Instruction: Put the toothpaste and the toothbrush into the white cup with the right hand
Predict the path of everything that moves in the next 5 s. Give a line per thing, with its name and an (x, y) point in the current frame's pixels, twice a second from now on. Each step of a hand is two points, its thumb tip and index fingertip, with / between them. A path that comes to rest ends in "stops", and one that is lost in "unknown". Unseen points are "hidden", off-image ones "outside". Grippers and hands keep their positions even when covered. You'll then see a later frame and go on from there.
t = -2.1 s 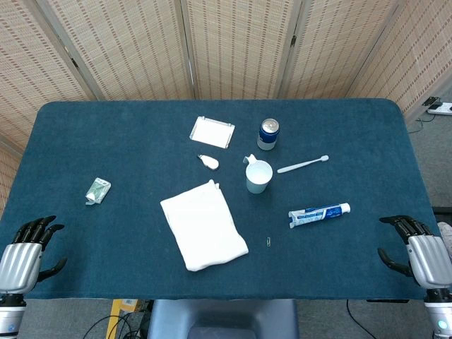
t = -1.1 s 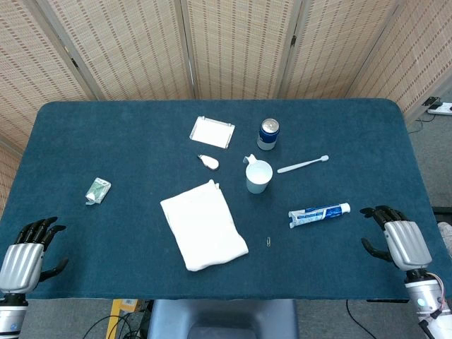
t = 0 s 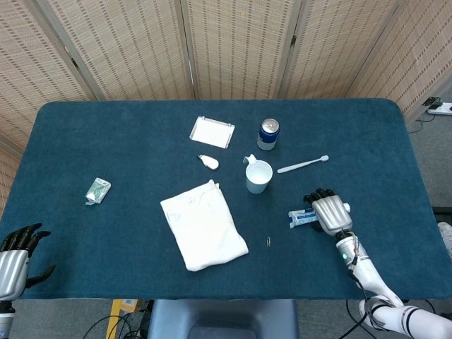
blue and white toothpaste tube: (319, 214) (316, 210) (319, 209) (320, 209) (319, 208) (308, 195) (287, 169) (261, 147) (257, 148) (257, 154) (254, 162)
left robot hand: (55, 266)/(51, 232) (54, 266)/(50, 233) (52, 268)/(47, 234) (52, 267)/(48, 234) (53, 267)/(49, 235) (52, 267)/(48, 235) (51, 267)/(47, 234) (47, 268)/(43, 236) (44, 270)/(39, 238) stops
right robot hand: (312, 224)/(304, 200) (302, 221)/(295, 201) (302, 220)/(297, 201) (307, 219)/(302, 201) (308, 215)/(304, 199) (300, 200)/(299, 185) (289, 172)/(292, 153) (265, 146)/(272, 127) (258, 148)/(266, 130) (257, 153)/(264, 137) (255, 162)/(260, 146)

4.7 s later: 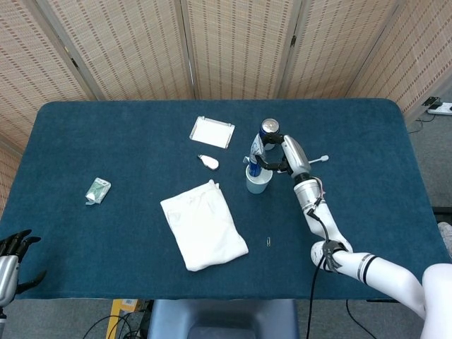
blue and white toothpaste tube: (256, 157) (254, 165) stops
white toothbrush: (302, 165) (302, 165) (302, 165) (302, 165) (302, 165) (302, 165) (302, 165) (302, 165) (303, 169) (303, 174) (299, 187)
right robot hand: (256, 156)/(263, 141) (254, 165)/(258, 149) (256, 169)/(256, 151) (259, 169)/(259, 143) (289, 159)/(287, 133) (305, 164)/(302, 147) (317, 166)/(313, 155) (321, 165)/(317, 153) (317, 168)/(313, 156) (311, 176)/(306, 165) (310, 197)/(304, 187)

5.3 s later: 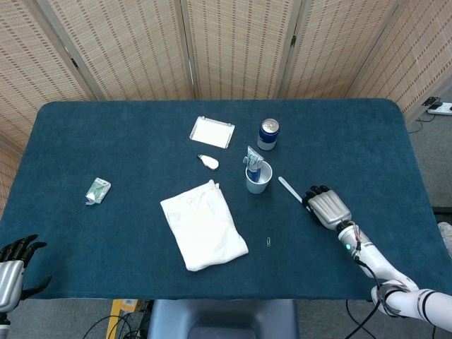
white toothbrush: (296, 196) (296, 196) (300, 196) (312, 196) (315, 196) (316, 196) (314, 195) stops
right robot hand: (311, 210)/(304, 202) (295, 203)/(286, 193) (291, 198)/(282, 189) (312, 199)/(305, 185) (324, 206)/(318, 184) (320, 203)/(312, 184) (306, 196)/(298, 178) (307, 196)/(302, 178) (312, 196)/(307, 181) stops

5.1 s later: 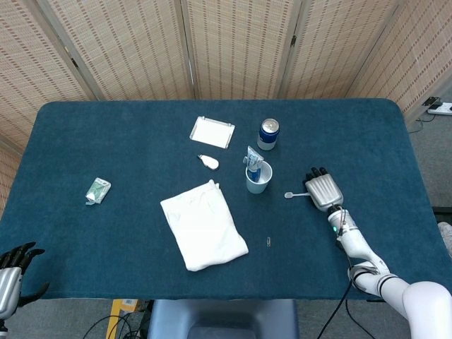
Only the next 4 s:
white toothbrush: (313, 194) (314, 192) (306, 180) (287, 171) (268, 170) (258, 172) (251, 172) stops
left robot hand: (49, 283)/(44, 251) (48, 284)/(44, 251) (49, 282)/(45, 249) (48, 282)/(44, 249) (47, 283)/(42, 250) (46, 283)/(41, 250) (47, 281)/(42, 248) (53, 273)/(49, 240) (61, 266)/(59, 233)
right robot hand: (309, 196)/(304, 183) (311, 195)/(306, 182) (300, 184)/(299, 175) (284, 173)/(284, 161) (267, 171)/(267, 157) (260, 174)/(260, 156) (271, 177)/(270, 148) (312, 187)/(314, 152) (352, 205)/(356, 167)

